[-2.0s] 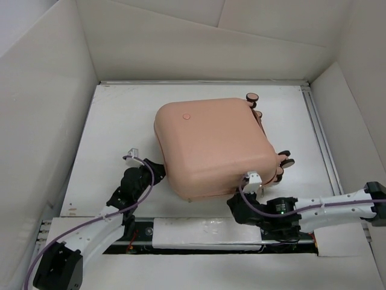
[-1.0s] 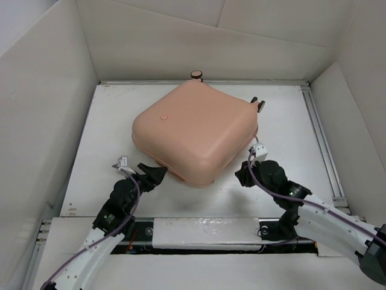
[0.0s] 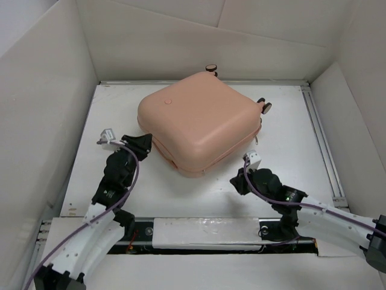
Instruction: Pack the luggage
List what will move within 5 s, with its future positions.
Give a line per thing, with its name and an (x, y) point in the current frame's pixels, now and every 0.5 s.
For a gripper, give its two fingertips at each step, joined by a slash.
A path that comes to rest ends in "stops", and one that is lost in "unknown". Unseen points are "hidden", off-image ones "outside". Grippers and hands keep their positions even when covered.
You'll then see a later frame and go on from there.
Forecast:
pink hard-shell suitcase: (201, 123) (201, 123) (201, 122) (202, 121) (204, 117) (206, 116) (210, 118) (212, 120) stops
robot's left gripper: (147, 138)/(150, 134) (156, 166)/(164, 160) (156, 164)/(163, 157) (158, 153)/(165, 146) (160, 146)/(163, 143) (162, 142)/(163, 141) (193, 166)/(194, 166) (189, 166)/(193, 163) (168, 157)/(175, 149) (178, 150)/(180, 147) (179, 148)/(181, 146)
robot's right gripper: (230, 180)/(231, 179) (209, 180)/(214, 175) (196, 179)/(203, 172) (196, 174)/(204, 168) (195, 168)/(201, 164) (201, 163)/(201, 163) (220, 176)/(220, 176) (211, 191)/(218, 186) (220, 167)/(229, 163) (216, 166)/(223, 162) (215, 171)/(223, 166)

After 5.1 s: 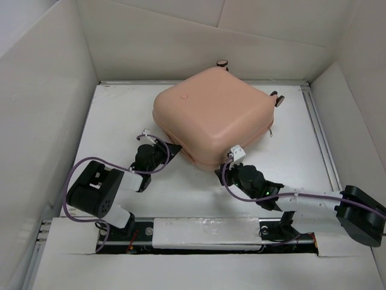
pink hard-shell suitcase: (214, 118) (215, 120) (214, 125) (213, 129) (213, 129) (203, 125) (190, 137) (188, 140) (188, 140) (186, 138) (184, 134)
robot's left gripper: (179, 148)/(181, 146) (177, 149)/(179, 147) (176, 162)/(178, 160) (159, 148)/(170, 140) (140, 104)/(149, 90) (154, 112)/(159, 103) (141, 129)/(147, 119) (132, 134)/(143, 124) (142, 161)/(144, 161) (156, 177)/(158, 177) (163, 169)/(166, 168)
robot's right gripper: (215, 170)/(221, 166) (197, 182)/(197, 182) (169, 174)/(169, 174) (238, 147)/(239, 147) (274, 154)/(274, 154) (254, 137)/(254, 137) (232, 129)/(237, 128) (251, 139)/(253, 139) (240, 179)/(240, 179) (224, 195)/(226, 194) (205, 179)/(207, 177)

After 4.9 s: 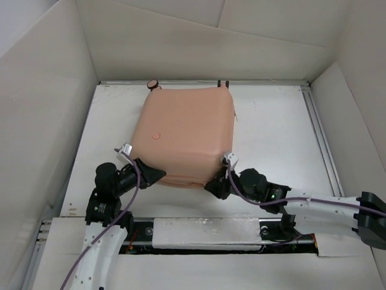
pink hard-shell suitcase: (183, 137) (187, 121) (189, 115) (189, 115) (189, 115) (189, 115) (190, 115) (191, 114) (192, 115) (191, 119) (190, 121)
robot's left gripper: (163, 172)/(165, 171) (169, 155)/(171, 153) (173, 158)/(179, 156) (170, 173)/(179, 165) (173, 168)/(180, 161) (176, 163)/(182, 157) (180, 158)/(181, 156) (181, 157)/(183, 155) (184, 159)/(186, 157) (178, 168)/(181, 166) (163, 150)/(172, 146)
robot's right gripper: (204, 185)/(206, 184) (210, 159)/(214, 157) (225, 163)/(225, 163) (226, 158)/(233, 155) (223, 154)/(229, 151) (223, 159)/(228, 156) (223, 155)/(223, 155) (214, 166)/(214, 166) (190, 160)/(190, 160) (176, 165)/(176, 165) (206, 144)/(209, 141)

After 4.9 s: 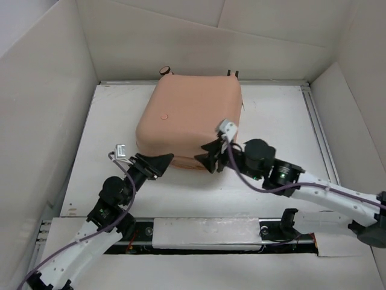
pink hard-shell suitcase: (190, 121) (190, 121) (190, 121) (203, 120) (202, 127) (201, 127) (201, 127) (201, 127) (202, 127) (203, 127) (215, 130)
robot's left gripper: (165, 156)/(173, 153) (127, 94)/(137, 82) (136, 139)/(140, 129) (156, 145)/(159, 141) (169, 169)/(179, 163) (160, 163)/(168, 156) (149, 164)/(154, 156) (160, 167)/(165, 163) (182, 182)/(188, 181) (190, 182)/(196, 181) (195, 190)/(201, 188)
robot's right gripper: (195, 154)/(201, 146) (257, 130)/(257, 130) (238, 134)/(238, 134) (246, 119)/(246, 119) (242, 96)/(245, 96) (252, 123)/(252, 123) (241, 167)/(243, 166) (232, 170)/(237, 167) (230, 165)/(230, 165) (230, 170)/(230, 170) (220, 191)/(220, 191)

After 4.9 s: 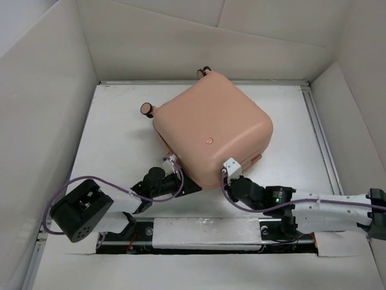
pink hard-shell suitcase: (212, 129) (233, 137) (237, 141) (236, 143) (236, 145) (228, 141) (191, 114) (187, 123) (183, 131) (180, 125) (177, 120)
robot's left gripper: (195, 187)/(201, 186) (194, 189)/(201, 186) (163, 117)/(172, 106) (176, 105)/(187, 92) (188, 100)/(200, 89) (175, 101)/(180, 95) (120, 90)/(125, 82) (118, 120)/(124, 112) (111, 131)/(114, 123) (115, 128)/(128, 117) (139, 152)/(145, 150)
robot's right gripper: (222, 188)/(222, 188) (212, 191)/(212, 191) (219, 198)/(219, 198) (216, 201)/(216, 201) (214, 202)/(214, 202) (219, 198)/(219, 198) (223, 154)/(223, 154) (228, 164)/(228, 164) (222, 175)/(222, 175) (214, 169)/(214, 169) (224, 127)/(224, 127)

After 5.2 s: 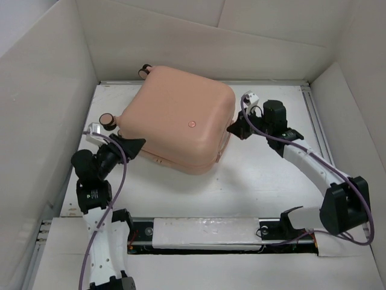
robot's left gripper: (137, 142)/(144, 139) (191, 66)/(204, 62) (180, 165)/(186, 165) (177, 175)/(184, 173) (178, 172)/(186, 169) (179, 173)/(186, 171) (179, 173)/(185, 171) (184, 169)/(190, 167) stops
robot's right gripper: (227, 129)/(227, 129) (234, 134)/(239, 131) (236, 152)/(236, 152) (223, 161)/(227, 158) (217, 157)/(220, 153) (215, 156)/(216, 154) (216, 160)/(217, 158) (207, 184)/(207, 184) (223, 149)/(229, 143) (221, 157)/(224, 149) (215, 154)/(217, 147)

